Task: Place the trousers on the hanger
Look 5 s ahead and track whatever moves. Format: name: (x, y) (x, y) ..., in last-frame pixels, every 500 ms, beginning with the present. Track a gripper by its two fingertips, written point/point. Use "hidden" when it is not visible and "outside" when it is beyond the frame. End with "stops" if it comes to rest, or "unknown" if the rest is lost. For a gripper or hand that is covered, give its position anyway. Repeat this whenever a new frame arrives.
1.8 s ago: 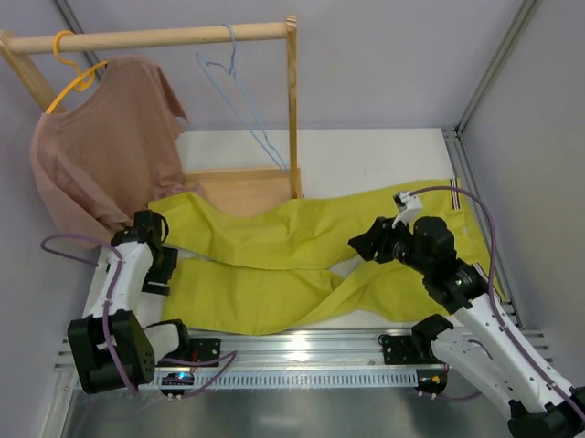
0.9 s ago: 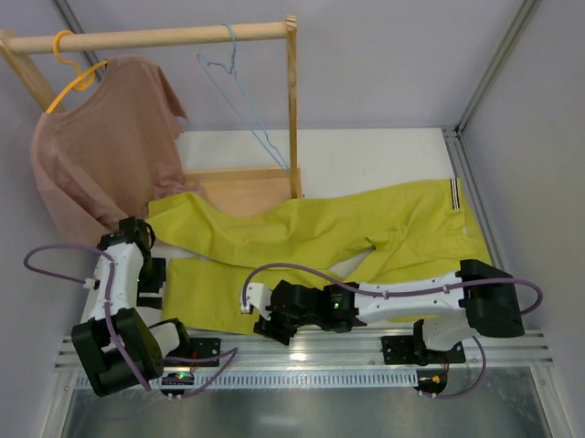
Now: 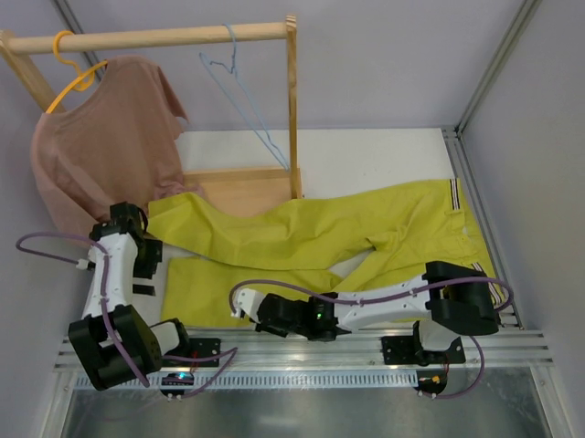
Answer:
yellow-green trousers: (334, 257) (340, 251) (340, 250) (340, 250) (341, 249) (343, 248) (342, 250) (340, 252) (342, 253) (331, 260) (327, 262)
robot's left gripper: (153, 294)/(158, 263) (159, 301)/(165, 271) (170, 315)/(178, 286) (181, 326)/(189, 298) (183, 305)/(183, 305) (146, 265)/(146, 265) (138, 274)/(138, 274) (154, 262)/(154, 262) (142, 272)/(142, 272) (155, 256)/(166, 242) (136, 284)/(149, 258)
robot's right gripper: (265, 317)/(265, 316) (253, 267)/(253, 267) (257, 260)/(258, 260) (260, 261)/(260, 261) (263, 262)/(263, 262) (260, 265)/(260, 265) (255, 262)/(255, 262) (260, 255)/(260, 255) (261, 291)/(261, 291) (274, 268)/(274, 268) (274, 268)/(274, 268)

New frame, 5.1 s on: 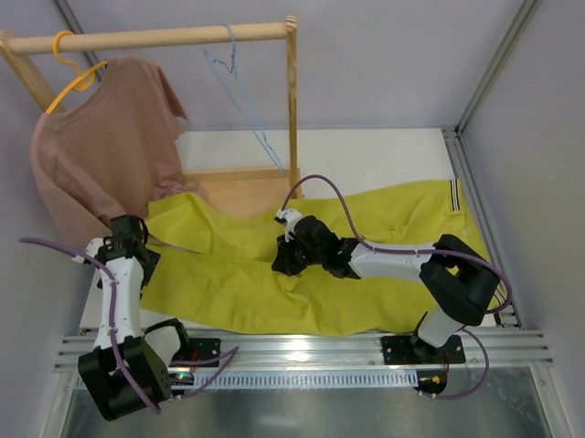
robot's left gripper: (137, 295)/(149, 270) (140, 314)/(146, 292) (143, 303)/(143, 302) (134, 302)/(136, 290) (149, 289)/(150, 287) (150, 272)/(155, 259) (139, 299)/(143, 279) (131, 309)/(134, 282) (132, 310)/(135, 284) (137, 298)/(137, 298) (126, 289)/(126, 289)
robot's right gripper: (274, 267)/(274, 267) (270, 260)/(270, 260) (266, 259)/(272, 255) (278, 248)/(289, 241) (288, 254)/(300, 248) (292, 252)/(304, 246) (295, 253)/(308, 246) (307, 253)/(320, 245) (314, 251)/(328, 243) (323, 247)/(337, 240) (330, 245)/(345, 243)

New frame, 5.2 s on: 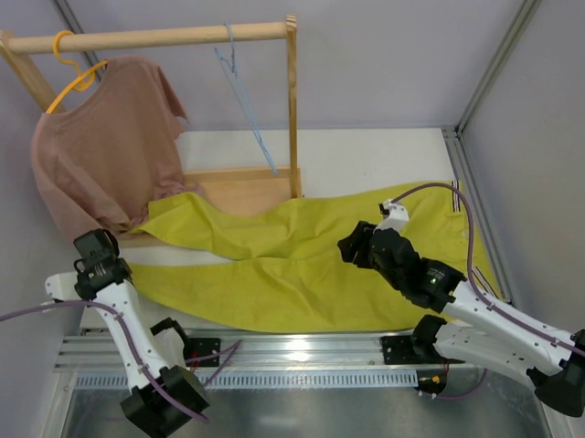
yellow-green trousers: (333, 260) (336, 260) (336, 260) (335, 260) (335, 260) (335, 259) (337, 258) (340, 256) (338, 256) (336, 253) (334, 248)
robot's left gripper: (117, 285)/(117, 285) (122, 264)/(122, 264) (147, 247)/(147, 247) (157, 243)/(157, 243) (159, 238)/(159, 238) (159, 235)/(159, 235) (158, 236)/(158, 236) (144, 238)/(144, 238) (128, 238)/(128, 238) (123, 236)/(123, 236) (129, 228)/(129, 228)
robot's right gripper: (341, 242)/(356, 244) (409, 224)/(423, 238) (475, 253)/(481, 273) (487, 289)/(491, 309) (476, 294)/(478, 317) (481, 292)/(484, 314) (492, 301)/(492, 301) (515, 298)/(515, 298) (539, 304)/(539, 304) (543, 280)/(543, 280) (539, 253)/(539, 253)

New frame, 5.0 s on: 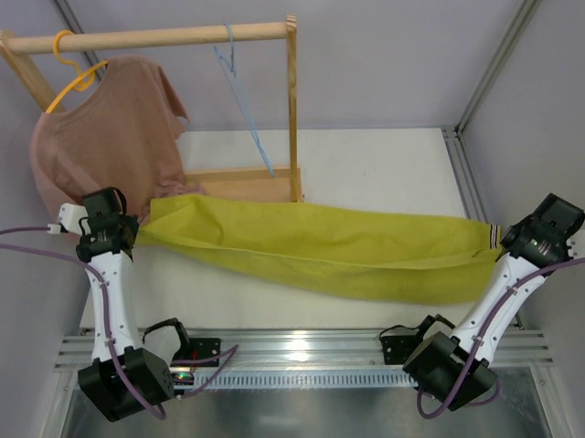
yellow-green trousers: (335, 248) (330, 247) (327, 245) (324, 243) stops
robot's left gripper: (129, 228)/(129, 228) (133, 213)/(133, 213) (137, 202)/(137, 202) (148, 191)/(148, 185) (160, 187)/(163, 167) (199, 219)/(210, 203) (217, 237)/(230, 225) (208, 233)/(221, 220) (195, 234)/(210, 220) (196, 235)/(210, 221) (182, 233)/(197, 218)
robot's right gripper: (539, 253)/(539, 253) (523, 239)/(523, 239) (519, 228)/(519, 228) (507, 216)/(507, 218) (453, 185)/(462, 200) (379, 212)/(397, 224) (319, 277)/(338, 277) (302, 275)/(316, 270) (305, 271)/(318, 264) (306, 268)/(323, 256) (300, 274)/(314, 260)

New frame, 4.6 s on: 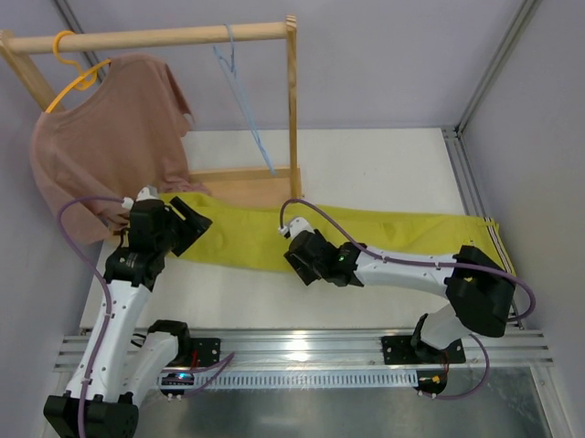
yellow-green trousers: (322, 242) (322, 242) (322, 242) (322, 246) (323, 256) (324, 266) stops
robot's left gripper: (195, 235)/(210, 221) (181, 232)/(196, 216) (179, 233)/(194, 217) (173, 231)/(188, 214) (159, 233)/(176, 216) (164, 241)/(181, 224) (175, 236)/(194, 218) (187, 229)/(203, 214) (194, 227)/(202, 219) (201, 226)/(201, 226) (192, 227)/(195, 223)
robot's right gripper: (304, 270)/(320, 257) (300, 276)/(313, 261) (296, 275)/(303, 268) (300, 272)/(300, 272) (306, 302)/(307, 302) (311, 324)/(314, 321) (296, 306)/(311, 294) (307, 302)/(322, 291) (310, 298)/(326, 287) (309, 264)/(325, 257) (299, 268)/(315, 260)

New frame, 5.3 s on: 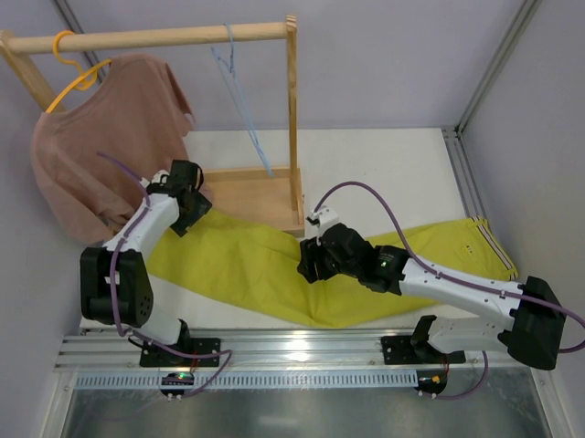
robot's left gripper: (187, 230)/(203, 213) (175, 209)/(192, 196) (176, 214)/(193, 204) (179, 213)/(194, 206) (185, 212)/(189, 210) (172, 213)/(188, 199) (179, 219)/(192, 207) (186, 219)/(200, 206) (188, 218)/(191, 215) (181, 214)/(181, 214) (166, 224)/(166, 224)
robot's right gripper: (299, 269)/(314, 261) (301, 271)/(317, 262) (305, 274)/(321, 265) (309, 274)/(325, 266) (309, 274)/(324, 266) (307, 274)/(323, 266) (310, 275)/(325, 266) (311, 274)/(326, 265) (311, 273)/(327, 264) (310, 274)/(325, 265) (312, 278)/(327, 271)

